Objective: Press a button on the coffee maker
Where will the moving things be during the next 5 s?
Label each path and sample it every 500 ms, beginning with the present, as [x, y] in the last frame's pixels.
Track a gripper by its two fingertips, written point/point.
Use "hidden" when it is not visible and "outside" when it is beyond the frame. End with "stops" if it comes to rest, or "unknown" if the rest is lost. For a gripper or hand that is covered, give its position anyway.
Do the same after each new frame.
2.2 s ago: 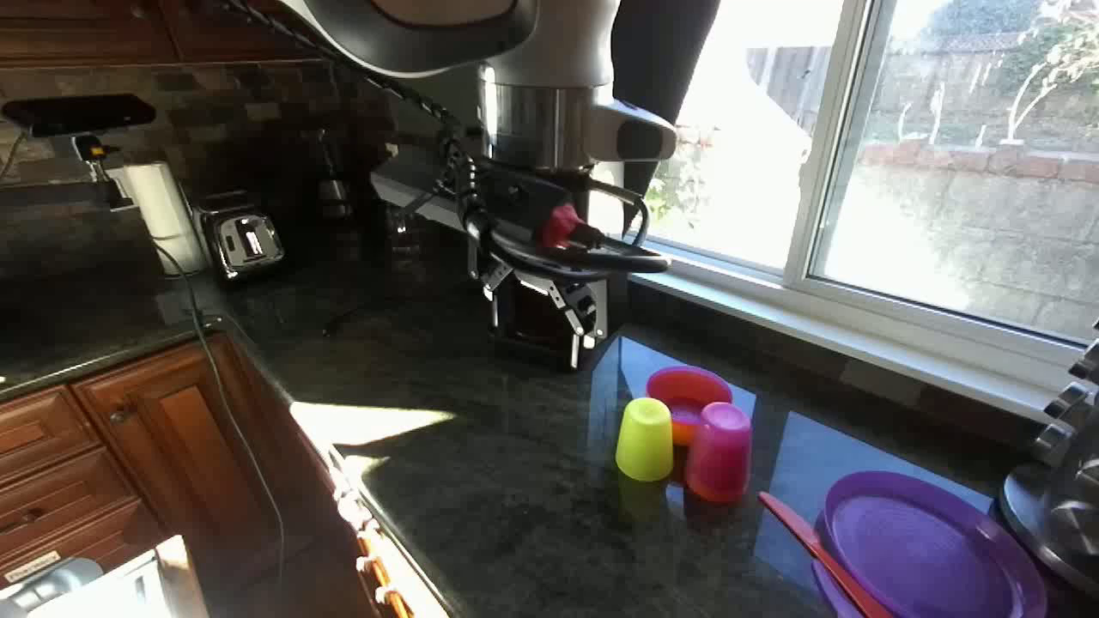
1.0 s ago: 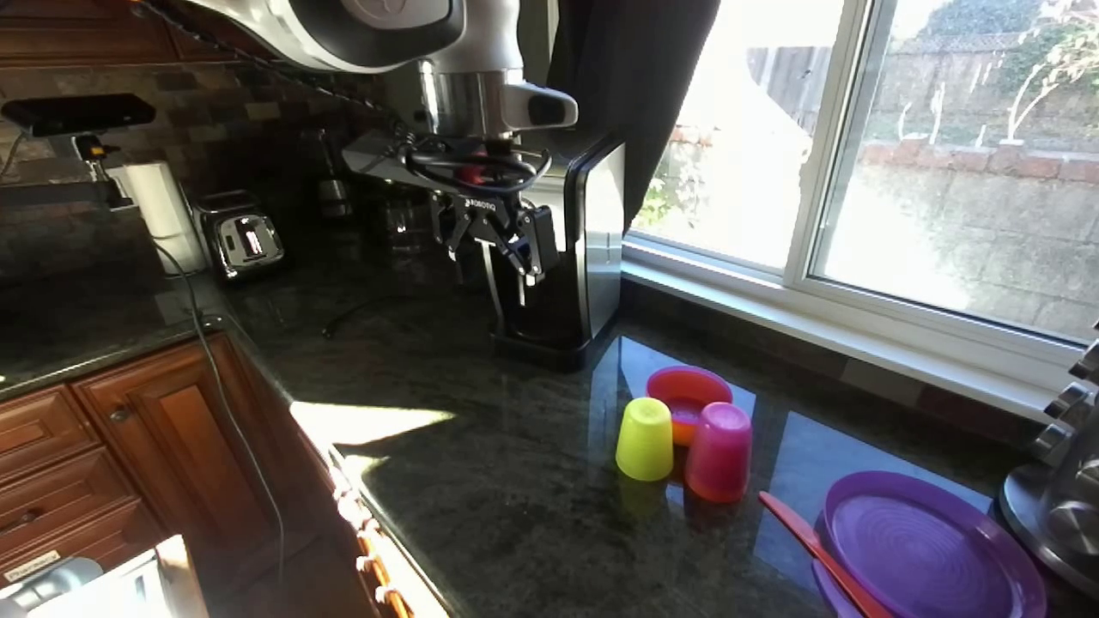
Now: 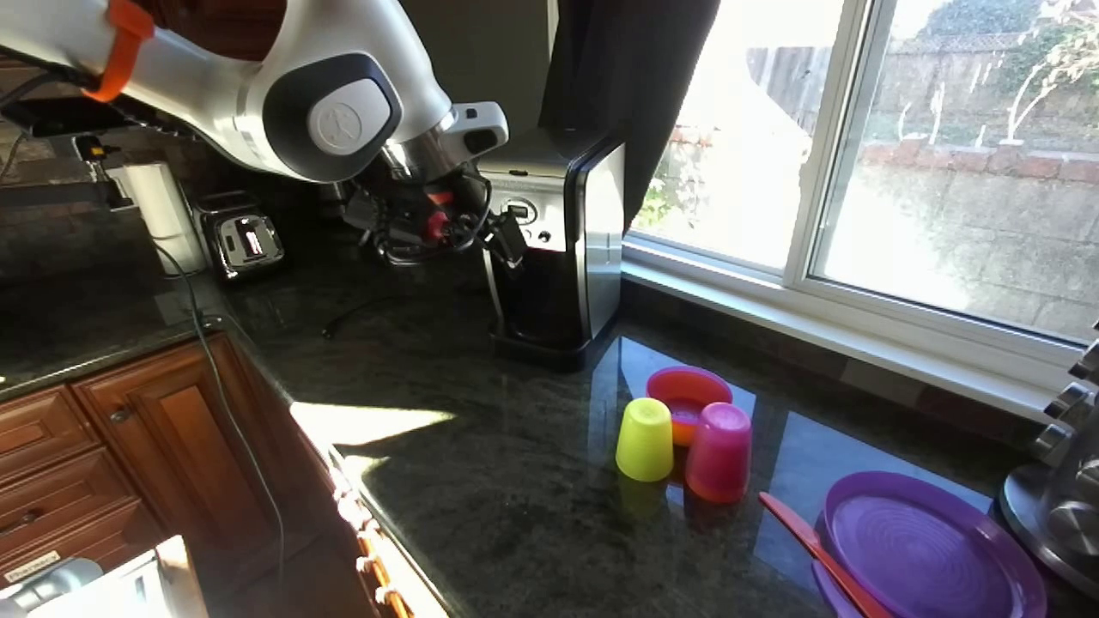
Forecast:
gripper: [520, 275]/[480, 264] [492, 277]/[478, 274] [485, 274]/[485, 274] [491, 264]/[491, 264] [502, 254]/[502, 254] [507, 246]/[506, 246] [507, 242]/[507, 242] stops

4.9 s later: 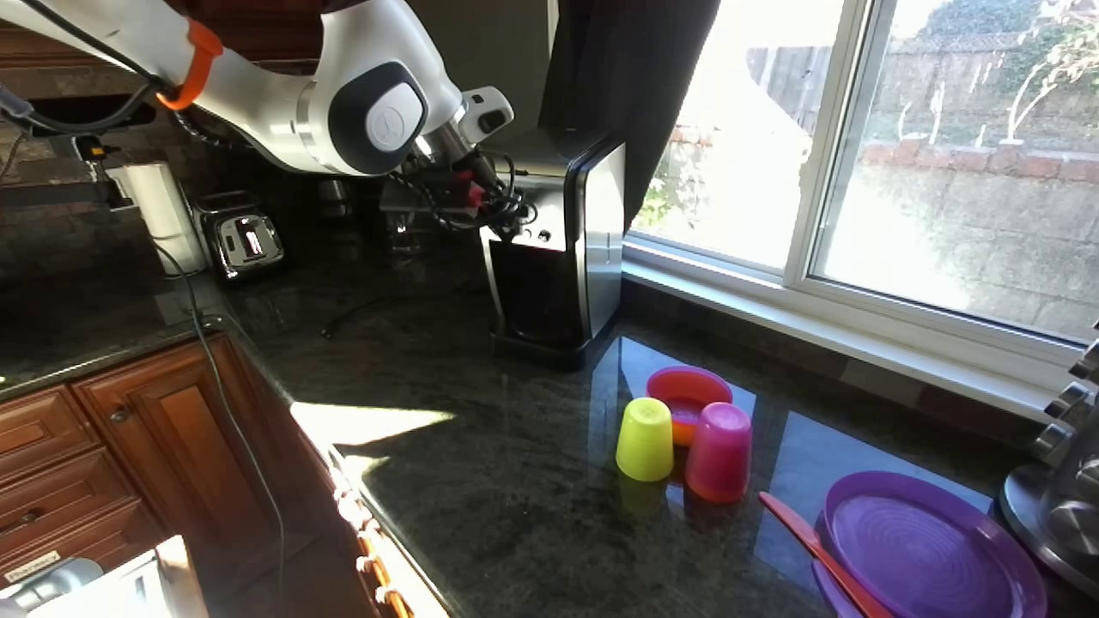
gripper: [512, 239]/[511, 239] [512, 238]/[511, 238] [514, 237]/[514, 237] [514, 237]/[514, 237] [514, 237]/[514, 237] [514, 237]/[514, 236] [514, 237]/[514, 237] [511, 242]/[511, 242] [502, 251]/[501, 250] [509, 243]/[486, 240] [502, 218]/[456, 215]

